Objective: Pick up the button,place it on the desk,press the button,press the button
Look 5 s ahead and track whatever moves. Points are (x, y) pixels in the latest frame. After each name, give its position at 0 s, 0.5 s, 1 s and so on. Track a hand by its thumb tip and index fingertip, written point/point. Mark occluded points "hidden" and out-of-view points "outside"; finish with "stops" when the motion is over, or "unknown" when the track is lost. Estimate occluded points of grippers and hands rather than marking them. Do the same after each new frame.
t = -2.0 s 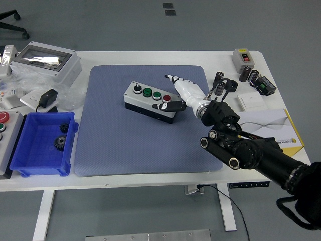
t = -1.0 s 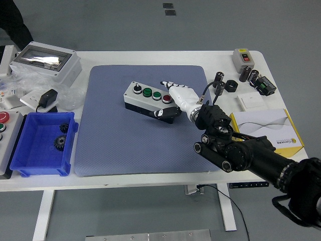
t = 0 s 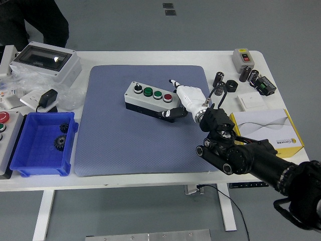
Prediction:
grey push-button control box: (152, 101) (152, 101) (149, 102) (140, 99) (134, 98) (119, 101) (123, 131) (128, 133) (129, 133) stops
white and black robot hand: (158, 114)/(170, 81) (160, 115)/(173, 89) (157, 115)/(168, 89) (147, 109)/(158, 84) (142, 107)/(153, 83) (130, 111)/(140, 85) (132, 143)/(137, 112) (138, 146)/(144, 116) (140, 146)/(145, 116) (144, 146)/(147, 117) (147, 145)/(146, 115)

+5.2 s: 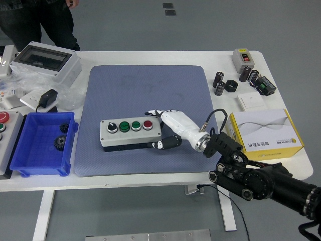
white and black robot hand: (147, 145)/(145, 113) (153, 138)/(147, 106) (156, 144)/(150, 108) (154, 145)/(146, 107) (156, 145)/(147, 108) (163, 146)/(153, 111) (160, 138)/(151, 103) (149, 141)/(136, 108) (151, 144)/(137, 112) (150, 143)/(137, 111) (150, 146)/(136, 114)

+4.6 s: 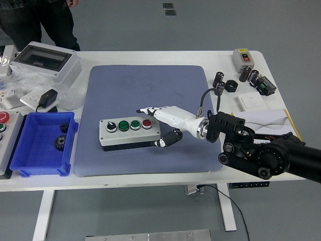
white and black robot hand: (150, 144)/(136, 111) (149, 147)/(136, 114) (150, 144)/(137, 113) (163, 140)/(149, 112) (170, 135)/(155, 113) (162, 133)/(146, 119) (166, 137)/(151, 122) (164, 138)/(149, 122) (163, 138)/(149, 123) (161, 133)/(148, 123) (161, 122)/(148, 113)

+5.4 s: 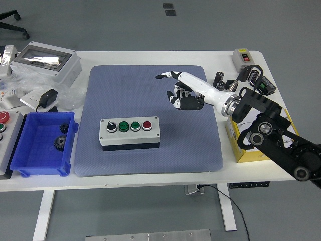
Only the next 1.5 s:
white and black robot hand: (168, 92)/(156, 77) (210, 81)/(206, 64) (236, 90)/(235, 72) (249, 86)/(246, 69)

